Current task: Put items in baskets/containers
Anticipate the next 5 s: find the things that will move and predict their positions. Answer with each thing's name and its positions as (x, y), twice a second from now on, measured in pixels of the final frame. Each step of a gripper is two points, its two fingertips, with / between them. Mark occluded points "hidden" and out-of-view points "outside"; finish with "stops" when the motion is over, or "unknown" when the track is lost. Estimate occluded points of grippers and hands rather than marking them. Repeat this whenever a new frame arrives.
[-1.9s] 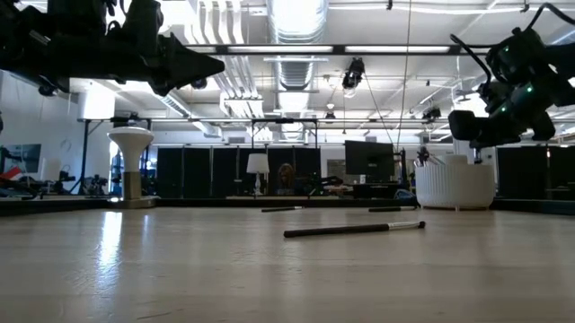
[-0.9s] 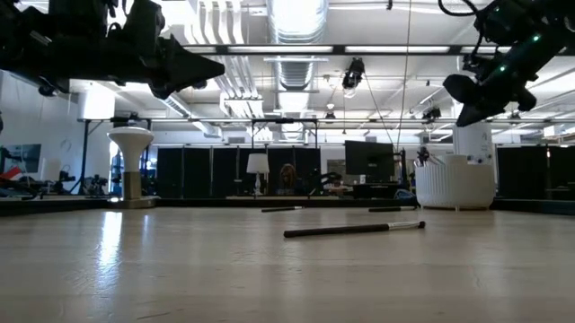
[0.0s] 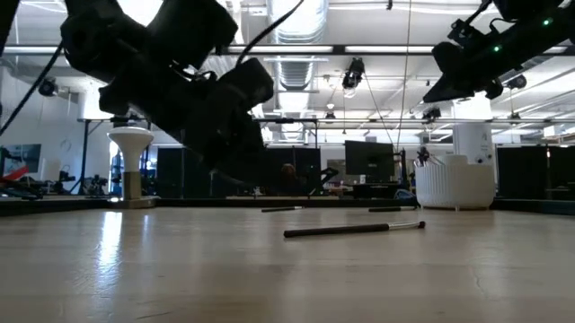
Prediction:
slim black makeup brush: (354, 229) (354, 227) (354, 225) (337, 224) (297, 222) (289, 221) (286, 220) (284, 219) (281, 218) (281, 218) (281, 172)
robot's left gripper: (293, 190)/(294, 190) (281, 211)/(283, 214) (282, 234)/(286, 238) (256, 249)/(256, 249) (245, 224)/(245, 224) (255, 217)/(261, 219) (233, 244)/(233, 245) (211, 253)/(211, 253) (211, 253)/(211, 253) (211, 253)/(211, 253) (219, 194)/(221, 194)
robot's right gripper: (425, 101)/(425, 101) (425, 102)/(425, 102) (425, 102)/(425, 102) (423, 103)/(423, 103) (420, 102)/(420, 102) (416, 105)/(416, 105) (395, 118)/(395, 119) (369, 171)/(369, 172) (342, 208)/(338, 210) (338, 219)/(337, 219) (329, 176)/(329, 176)

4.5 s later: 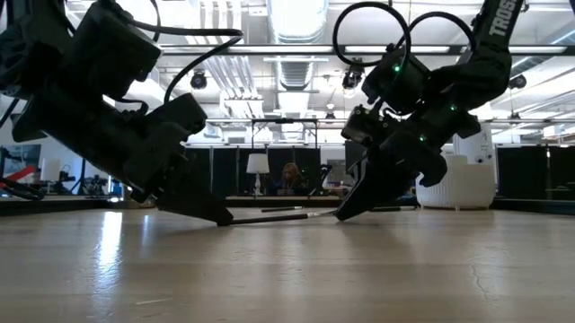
slim black makeup brush: (281, 218) (281, 172) (263, 142) (254, 135) (246, 118) (251, 70) (263, 47) (263, 47) (265, 45) (276, 40) (381, 42)
robot's left gripper: (211, 253)/(211, 253) (219, 194)/(221, 194) (236, 153)/(237, 151) (231, 159)/(231, 159) (232, 158)/(232, 158) (260, 93)/(260, 93) (271, 70)/(271, 70) (272, 68)/(272, 68) (272, 71)/(272, 71) (271, 79)/(272, 76) (270, 93)/(271, 88)
robot's right gripper: (338, 219)/(337, 219) (329, 176)/(329, 176) (309, 138)/(309, 138) (309, 134)/(308, 134) (321, 95)/(320, 98) (333, 48)/(334, 52) (335, 36)/(335, 47) (293, 9)/(294, 29) (266, 13)/(269, 24) (277, 9)/(277, 10) (364, 37)/(364, 37)

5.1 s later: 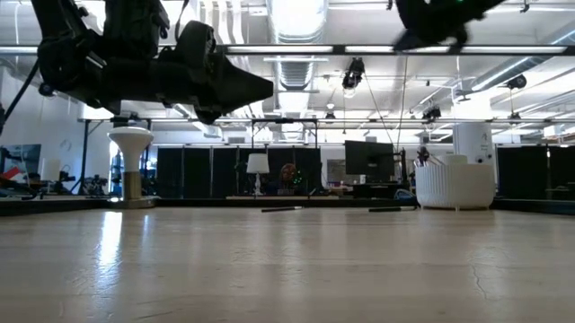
slim black makeup brush: (406, 43) (454, 101) (473, 127) (472, 140) (471, 146) (474, 152) (475, 160) (471, 161) hidden hidden hidden
robot's left gripper: (270, 94)/(271, 89) (270, 97)/(271, 92) (270, 99)/(271, 94) (270, 99)/(271, 94) (269, 100)/(271, 95) (269, 102)/(270, 97) (269, 102)/(270, 97) (271, 102)/(272, 97) (270, 106)/(272, 102) (270, 131)/(271, 130) (267, 186)/(271, 186)
robot's right gripper: (391, 48)/(391, 48) (443, 82)/(444, 82) (462, 107)/(462, 107) (463, 126)/(463, 126) (465, 134)/(466, 134) (465, 134)/(466, 134) (459, 131)/(471, 130) (460, 128)/(468, 127) (464, 127)/(465, 127) (442, 96)/(442, 96) (401, 66)/(401, 66)

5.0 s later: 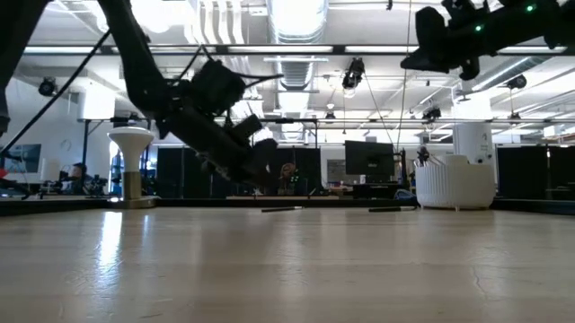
slim black makeup brush: (283, 209) (284, 209) (285, 209) (279, 207) (272, 178) (274, 118) (285, 69) (294, 45) (295, 42) (298, 38) (365, 68)
robot's left gripper: (267, 186)/(271, 186) (256, 206)/(262, 207) (249, 223)/(250, 223) (238, 229)/(238, 229) (249, 188)/(249, 188) (244, 129)/(244, 129) (256, 91)/(256, 91) (266, 69)/(266, 69) (268, 65)/(268, 65) (267, 70)/(267, 70) (266, 89)/(267, 85)
robot's right gripper: (401, 66)/(401, 66) (385, 73)/(385, 73) (381, 76)/(381, 76) (370, 86)/(370, 86) (357, 95)/(357, 95) (341, 87)/(341, 88) (328, 41)/(330, 51) (320, 22)/(321, 38) (300, 19)/(302, 31) (298, 21)/(298, 22) (365, 38)/(365, 39)

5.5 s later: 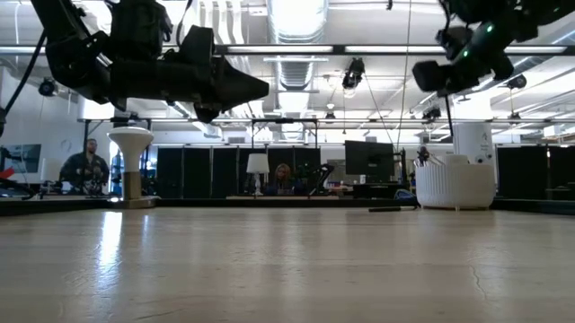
slim black makeup brush: (448, 107) (467, 134) (470, 135) (472, 144) (473, 153) (472, 164) (470, 174) stops
robot's left gripper: (266, 92)/(267, 88) (265, 94)/(266, 91) (266, 94)/(266, 91) (266, 94)/(266, 91) (265, 95)/(266, 92) (264, 104)/(265, 100) (263, 127)/(264, 125) (261, 136)/(262, 133) (258, 143)/(259, 141) stops
robot's right gripper: (439, 95)/(439, 95) (456, 121)/(456, 120) (461, 128)/(461, 127) (468, 141)/(469, 140) (467, 145)/(475, 144) (468, 132)/(473, 131) (418, 132)/(418, 132) (367, 149)/(370, 149) (386, 198)/(384, 195) (382, 211)/(379, 208) (377, 212)/(377, 211)

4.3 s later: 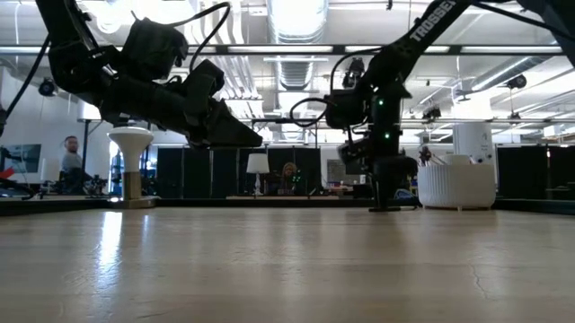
thick black and silver makeup brush: (394, 209) (394, 209) (379, 205) (332, 194) (294, 199) (284, 219) stops
robot's left gripper: (258, 143)/(259, 141) (258, 143)/(259, 141) (245, 143)/(246, 141) (231, 128)/(232, 126) (227, 130)/(228, 127) (226, 133)/(227, 130) (238, 145)/(238, 144) (260, 191)/(259, 190) (244, 217)/(242, 219) (256, 205)/(257, 204) (254, 200)/(257, 198)
robot's right gripper: (383, 207)/(379, 204) (381, 212)/(379, 211) (364, 202)/(364, 202) (309, 176)/(309, 176) (268, 200)/(267, 200) (256, 173)/(256, 173) (302, 99)/(302, 99) (340, 62)/(340, 62) (341, 57)/(341, 57) stops

